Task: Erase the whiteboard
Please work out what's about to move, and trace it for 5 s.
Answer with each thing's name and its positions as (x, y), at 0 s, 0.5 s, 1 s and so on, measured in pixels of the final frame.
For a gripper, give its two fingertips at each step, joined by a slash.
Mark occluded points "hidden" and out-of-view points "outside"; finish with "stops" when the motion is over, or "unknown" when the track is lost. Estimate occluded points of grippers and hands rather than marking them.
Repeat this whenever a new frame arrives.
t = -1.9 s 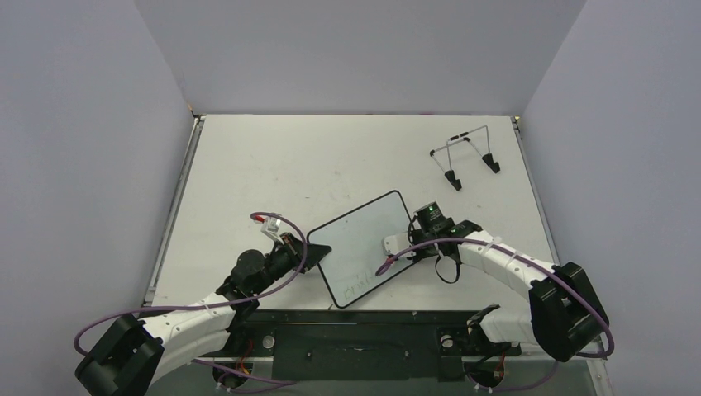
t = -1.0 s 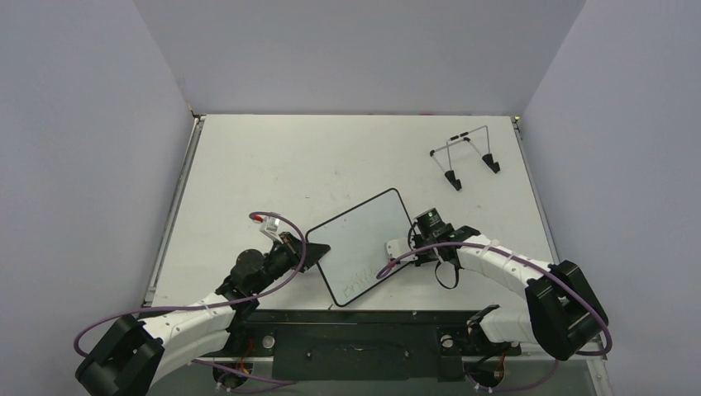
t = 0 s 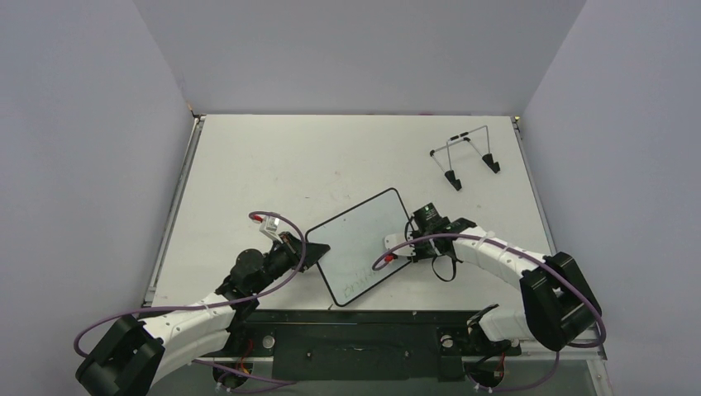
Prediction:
black-framed whiteboard: (364, 246) (363, 244) (358, 241) (358, 241) (358, 240) (353, 238) (353, 235) (359, 233) stops
robot's right gripper: (429, 247)/(428, 241) (392, 233)/(392, 227) (401, 231)/(403, 225) (397, 227)/(399, 221) (386, 233)/(388, 228) (398, 235)/(400, 229) (398, 230)/(400, 225) (368, 265)/(367, 258) (361, 272)/(359, 266) (363, 273)/(361, 267) (365, 278)/(362, 272)

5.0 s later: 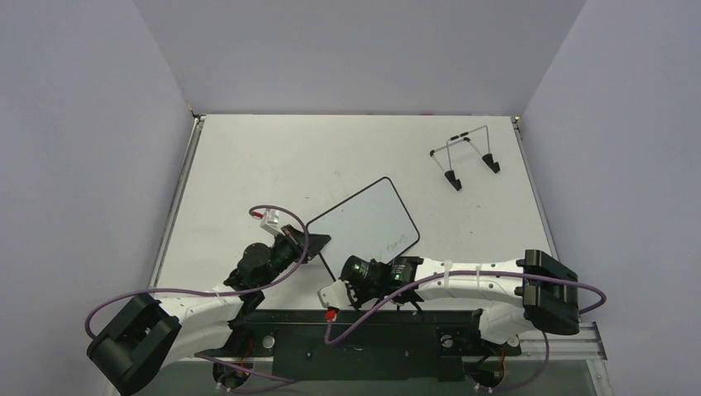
robot's right gripper: (365, 277)/(362, 271) (364, 267)/(362, 261) (360, 280)/(358, 274) (365, 270)/(363, 264) (370, 264)/(369, 258) (364, 279)/(361, 273) (368, 277)/(365, 271) (369, 276)/(367, 270) (370, 277)/(368, 271) (376, 268)/(375, 262) (378, 269)/(376, 263)

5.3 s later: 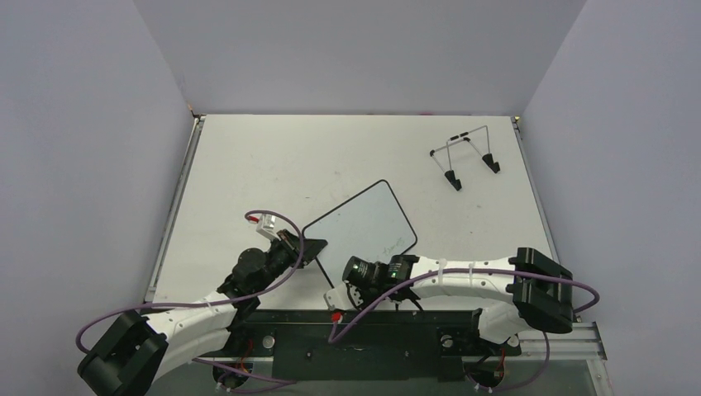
robot's right gripper: (374, 281)/(371, 275) (374, 286)/(371, 280) (381, 264)/(379, 258) (382, 255)/(381, 249) (381, 261)/(379, 255) (383, 258)/(381, 252) (384, 258)/(383, 252) (378, 273)/(376, 267) (379, 269)/(377, 263) (381, 271)/(379, 265) (392, 252)/(391, 246)

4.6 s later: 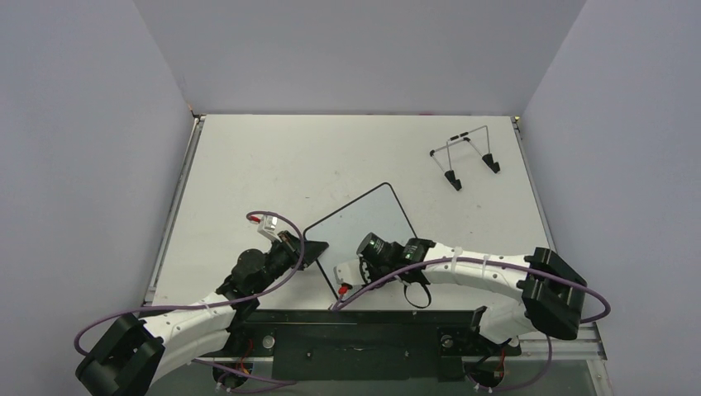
robot's right gripper: (383, 268)/(381, 261) (382, 266)/(380, 260) (391, 251)/(391, 245) (382, 269)/(380, 263) (379, 282)/(376, 276) (389, 259)/(388, 252) (394, 258)/(392, 252) (382, 273)/(379, 267) (387, 266)/(385, 260) (395, 261)/(393, 255) (394, 261)/(393, 255)

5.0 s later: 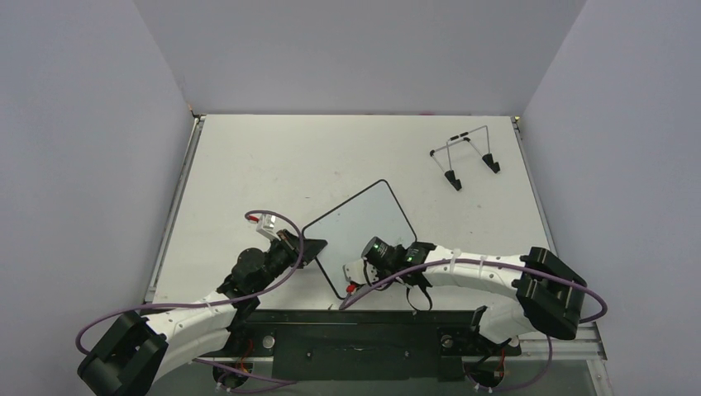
robot's right gripper: (394, 262)/(392, 256) (398, 252)/(397, 246) (390, 266)/(388, 260) (389, 265)/(387, 259) (393, 261)/(392, 255) (394, 260)/(393, 254) (397, 260)/(396, 254) (409, 239)/(410, 232) (399, 262)/(398, 256) (403, 259)/(402, 253) (410, 251)/(409, 245)

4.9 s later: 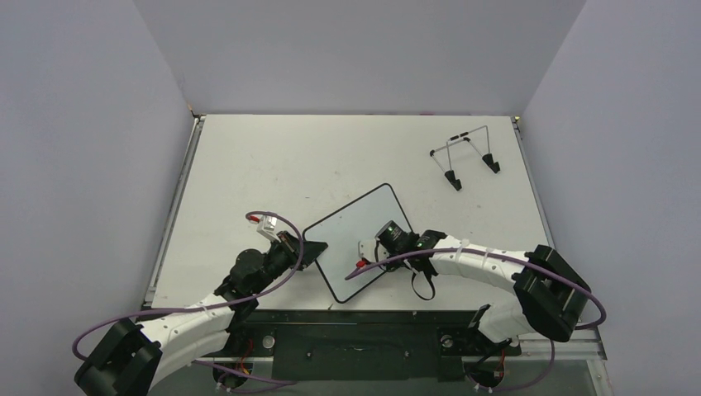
robot's right gripper: (410, 250)/(410, 244) (408, 252)/(407, 246) (402, 258)/(401, 252) (396, 258)/(396, 252) (413, 246)/(414, 240) (409, 249)/(409, 243) (403, 253)/(403, 247) (401, 261)/(400, 255) (401, 262)/(400, 256) (404, 264)/(403, 257) (421, 251)/(421, 245)

